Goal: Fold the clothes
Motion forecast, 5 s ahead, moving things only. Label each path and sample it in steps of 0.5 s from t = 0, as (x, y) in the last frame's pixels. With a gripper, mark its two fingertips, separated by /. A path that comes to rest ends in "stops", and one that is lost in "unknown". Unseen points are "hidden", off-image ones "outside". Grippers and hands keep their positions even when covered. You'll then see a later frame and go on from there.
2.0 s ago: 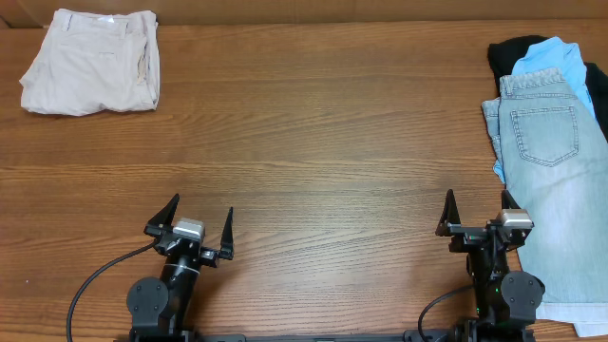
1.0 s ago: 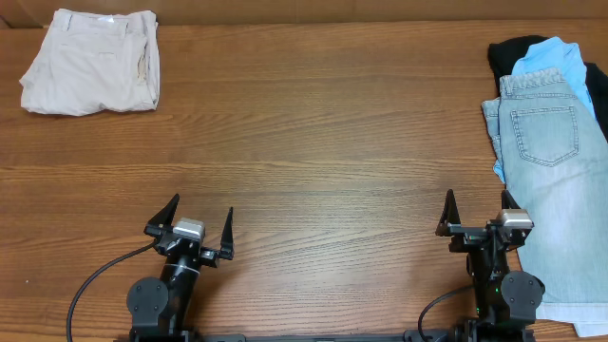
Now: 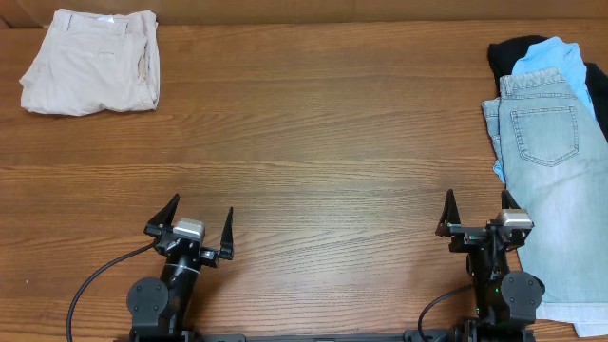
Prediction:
robot's right gripper: (451, 192)/(502, 192) (443, 193)/(493, 190) (439, 193)/(464, 193) (451, 191)/(472, 184) (483, 178)/(520, 171) (492, 92)/(535, 112) (487, 50)/(535, 67) (481, 91)/(528, 98) (473, 120)/(516, 117) (488, 119)/(526, 117) (485, 121)/(519, 119)

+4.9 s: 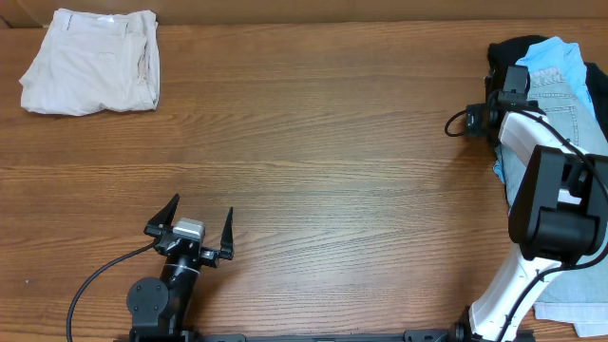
light blue denim shorts: (560, 191) (559, 190) (565, 185) (552, 162) (412, 122) (337, 159) (311, 177) (301, 184) stops
robot's left gripper: (180, 196)/(230, 209) (180, 196)/(230, 209) (180, 196)/(230, 209) (180, 196)/(230, 209) (180, 196)/(230, 209) (180, 196)/(230, 209) (180, 196)/(230, 209) (180, 196)/(230, 209) (172, 197)/(224, 207) (174, 195)/(226, 206) (221, 198)/(265, 237)
robot's right gripper: (481, 121)/(522, 118) (503, 118)/(506, 118) (527, 98)/(530, 99) (586, 47)/(589, 49) (390, 49)/(392, 49) (269, 119)/(271, 119) (232, 125)/(277, 108) (359, 125)/(405, 128) (367, 125)/(413, 130) (423, 115)/(464, 139) (419, 123)/(459, 148)

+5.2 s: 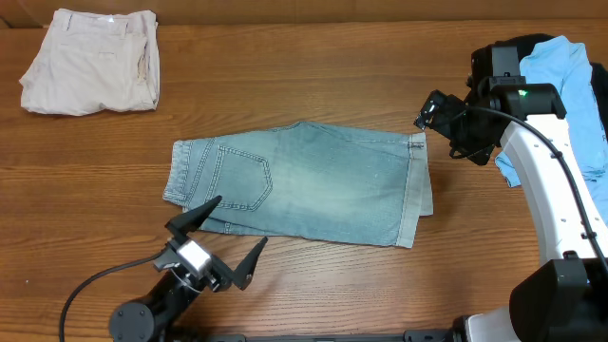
robot's left gripper: (221, 198)/(264, 237) (191, 167)/(241, 186) (154, 163)/(200, 154) (142, 196)/(184, 179) (137, 212)/(177, 191) (160, 202)/(175, 194) (167, 197)/(178, 191) (175, 192)/(176, 191) stops
robot's right gripper: (418, 122)/(459, 147) (418, 123)/(459, 148) (420, 125)/(461, 150) (424, 140)/(467, 165) (425, 142)/(467, 166) (435, 156)/(476, 185) (446, 172)/(487, 204) (418, 201)/(455, 232) (395, 225)/(431, 251) (401, 236)/(417, 248) (397, 239)/(419, 255)

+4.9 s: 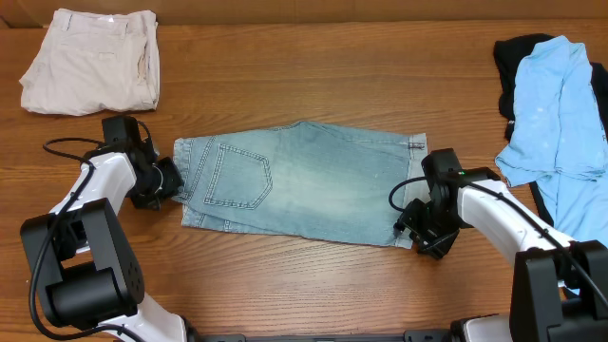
light blue denim shorts: (301, 184) (302, 184) (311, 182) (310, 177) (321, 160) (318, 158) (321, 160) (321, 165) (321, 170) stops
robot's left gripper: (175, 192)/(176, 191) (176, 192)/(177, 191) (182, 201)/(184, 201) (166, 172)/(168, 172) (175, 132)/(176, 131) (196, 108)/(197, 108) (200, 119)/(202, 119) (205, 155)/(207, 154) (207, 180)/(208, 179) (202, 194)/(204, 194) (183, 207)/(218, 193)
robot's right gripper: (398, 236)/(419, 252) (403, 247)/(404, 248) (428, 225)/(429, 225) (436, 152)/(437, 152) (454, 61)/(455, 62) (441, 74)/(442, 74) (455, 100)/(456, 101) (455, 138)/(456, 138) (450, 176)/(451, 176) (450, 194)/(452, 195) (431, 189)/(474, 209)

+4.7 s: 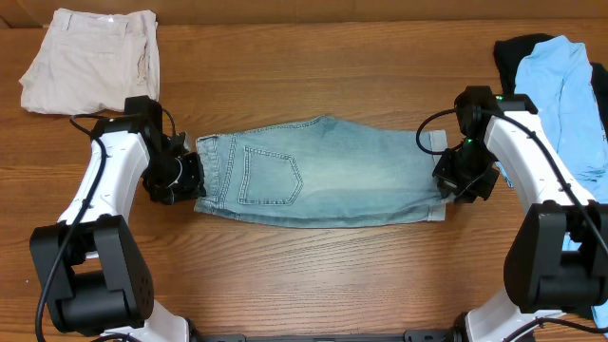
light blue denim shorts: (320, 174) (321, 174) (321, 175) (321, 175) (321, 175) (318, 178) (315, 184) (313, 188) (313, 188) (313, 188) (309, 185)
robot's left gripper: (200, 196)/(204, 194) (186, 205)/(214, 195) (213, 170)/(213, 170) (227, 178)/(227, 178) (211, 196)/(211, 196) (212, 199)/(213, 199) (206, 208)/(206, 208) (176, 197)/(190, 192) (142, 185)/(180, 165) (175, 192)/(205, 173) (206, 183)/(211, 180)
robot's right gripper: (446, 198)/(456, 202) (430, 184)/(473, 204) (440, 170)/(446, 173) (431, 188)/(432, 188) (429, 196)/(429, 196) (428, 200)/(430, 201) (434, 203)/(434, 203) (436, 173)/(451, 183) (438, 144)/(475, 168) (473, 138)/(506, 168) (473, 134)/(506, 165)

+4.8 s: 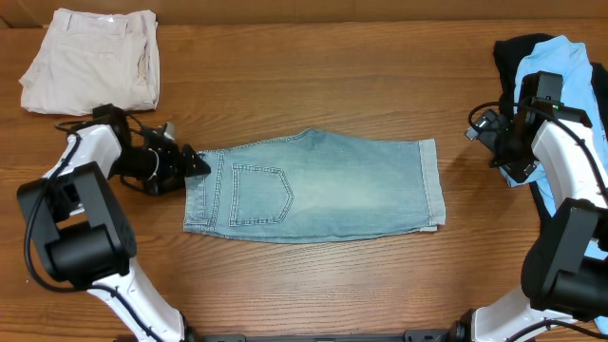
light blue denim shorts: (313, 188) (303, 181) (292, 173) (290, 167) (324, 167) (305, 163) (240, 163) (244, 146) (277, 133) (260, 147) (232, 153)
robot's left gripper: (190, 184)/(211, 170) (206, 184)/(207, 183) (160, 151)/(161, 150) (229, 126)/(232, 126) (291, 128)/(293, 128) (204, 124)/(206, 123) (125, 159)/(127, 157) (178, 104)/(180, 103) (239, 100)/(242, 100) (188, 125)/(190, 124) (145, 138)/(147, 137)

